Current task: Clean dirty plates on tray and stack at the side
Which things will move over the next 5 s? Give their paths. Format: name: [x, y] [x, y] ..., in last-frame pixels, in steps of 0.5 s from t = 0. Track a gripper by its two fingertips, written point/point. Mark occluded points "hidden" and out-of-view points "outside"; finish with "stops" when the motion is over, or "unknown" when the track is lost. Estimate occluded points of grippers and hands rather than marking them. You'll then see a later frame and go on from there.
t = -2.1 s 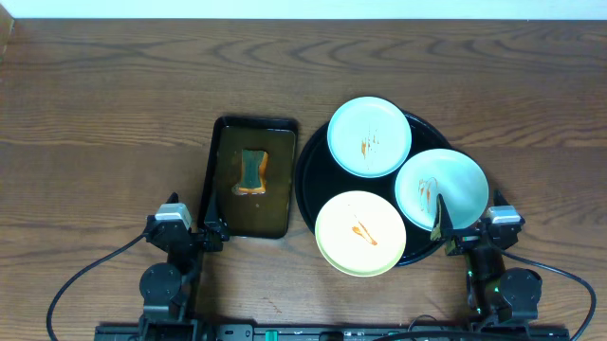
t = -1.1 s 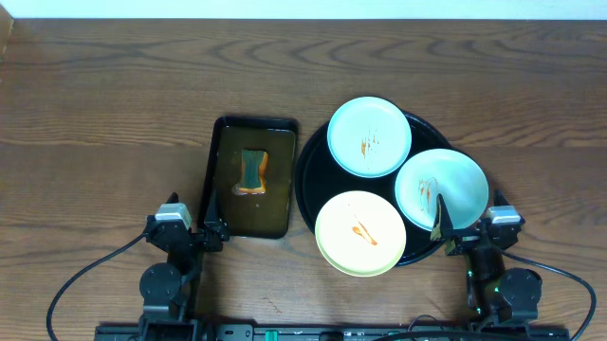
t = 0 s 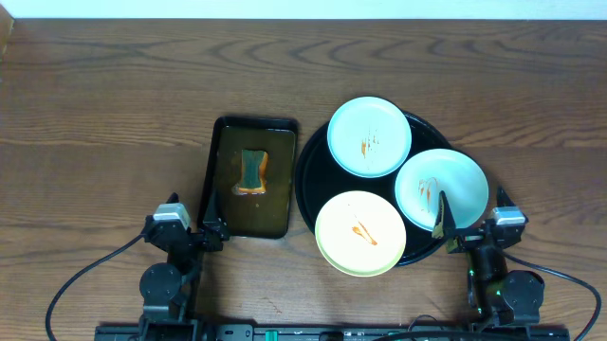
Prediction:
robot's left gripper: [175, 195]/[213, 193] [177, 211]/[214, 206] [175, 199]/[214, 193] [173, 185]/[213, 178] [186, 162]/[224, 157] [225, 163]/[260, 165] [233, 169]/[267, 171] [233, 169]/[267, 171] [237, 167]/[268, 170] [252, 170]/[256, 170] [250, 160]/[252, 160]
robot's right gripper: [443, 193]/[494, 189] [440, 203]/[488, 202] [432, 202]/[478, 205] [427, 183]/[472, 189] [394, 204]/[425, 201] [389, 229]/[411, 232] [396, 238]/[401, 239] [397, 237]/[397, 237] stops

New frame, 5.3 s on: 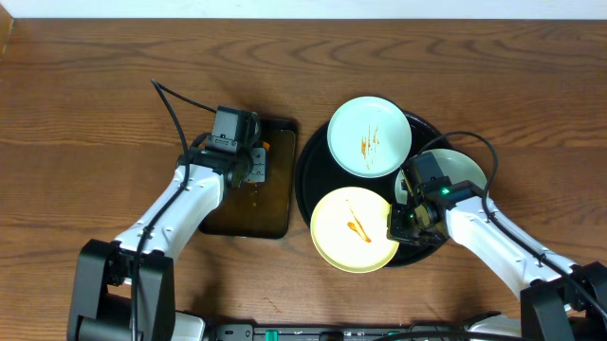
orange and green sponge: [252, 162] [253, 129] [249, 102] [245, 84] [244, 81] [244, 81] [248, 108] [252, 134] [252, 170] [255, 171] [312, 190]
robot's left gripper: [250, 160]/[252, 160] [252, 123]/[254, 123] [246, 100]/[248, 100] [240, 84]/[242, 84] [239, 82]/[241, 83] [239, 81]/[241, 81] [240, 87]/[242, 87] [250, 134]/[252, 134] [249, 168]/[251, 168] [253, 171]/[255, 171] [301, 170]/[302, 170]

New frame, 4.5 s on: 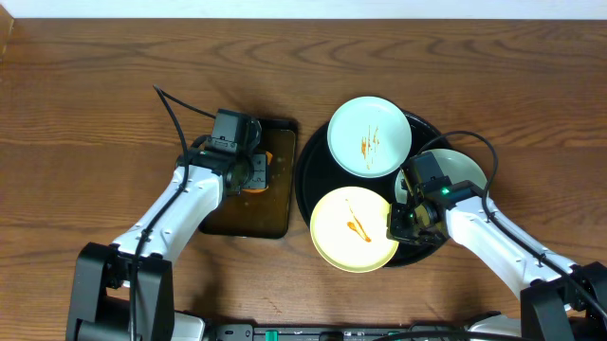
orange and green sponge: [255, 171] [312, 190] [359, 209] [367, 226] [368, 232] [360, 218] [360, 214] [366, 221] [373, 228] [377, 229] [353, 203]
robot's left gripper: [253, 171]/[255, 171] [301, 170]/[302, 170] [361, 215]/[363, 216] [373, 233]/[374, 234] [372, 235]/[374, 235] [358, 216]/[359, 217] [341, 201]/[343, 201] [358, 204]/[360, 204] [372, 232]/[374, 233] [377, 235]/[379, 235] [348, 200]/[349, 200]

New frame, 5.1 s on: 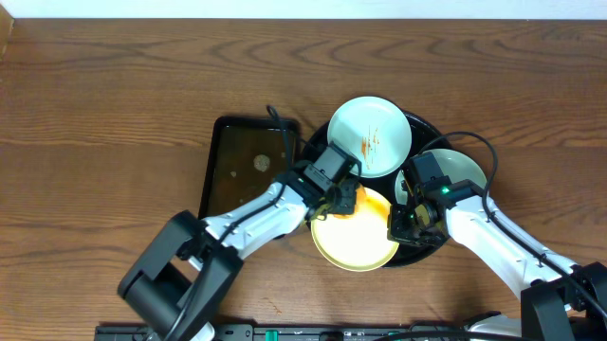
orange and green sponge: [348, 198] [316, 183] [267, 174] stops
yellow plate: [356, 228] [355, 225] [358, 226] [355, 224] [368, 229] [378, 229] [386, 223] [393, 213] [399, 204] [400, 211] [398, 219]
robot's left gripper: [344, 195]/[345, 196] [312, 183]/[313, 183] [262, 172]/[263, 172] stops
robot's right gripper: [397, 237]/[397, 237] [396, 232]/[396, 232] [396, 238]/[400, 238] [394, 235]/[394, 235] [410, 232]/[410, 232] [425, 221]/[425, 221] [426, 237]/[426, 237] [431, 233]/[431, 233] [442, 205]/[442, 205] [438, 173]/[438, 173] [426, 209]/[441, 210]

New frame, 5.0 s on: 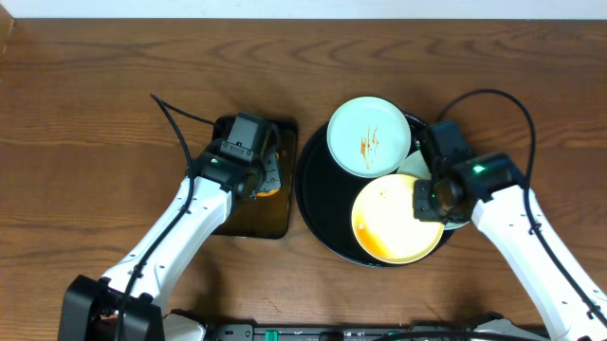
yellow plate: [398, 219] [397, 219] [396, 218] [395, 225] [395, 231] [398, 233] [405, 209] [403, 202] [396, 208] [390, 213] [388, 210]
light blue plate: [369, 136] [369, 136] [368, 136] [364, 138] [360, 139] stops
robot's right gripper: [426, 209]/[441, 210] [427, 235]/[442, 240] [423, 244]/[431, 247] [419, 241]/[419, 241] [437, 235]/[437, 235] [442, 237]/[442, 237] [450, 211]/[450, 211] [427, 166]/[427, 166] [424, 184]/[444, 185] [435, 198]/[453, 202] [424, 209]/[434, 212]

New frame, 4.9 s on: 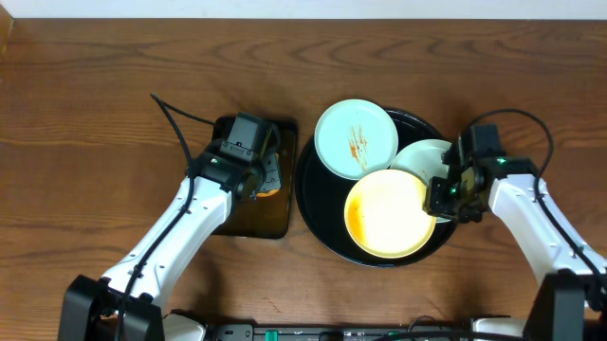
yellow plate: [390, 213] [380, 197] [395, 180] [396, 177] [393, 175] [384, 158] [391, 148] [461, 151] [525, 165] [527, 194] [526, 198]
robot's right gripper: [425, 208]/[437, 211] [422, 204]/[422, 204] [441, 175]/[441, 175] [437, 167]/[437, 167] [430, 158]/[430, 158] [415, 153]/[415, 153] [423, 145]/[423, 145] [504, 136]/[504, 136] [579, 173]/[579, 173] [530, 167]/[546, 177] [489, 177]/[509, 188]

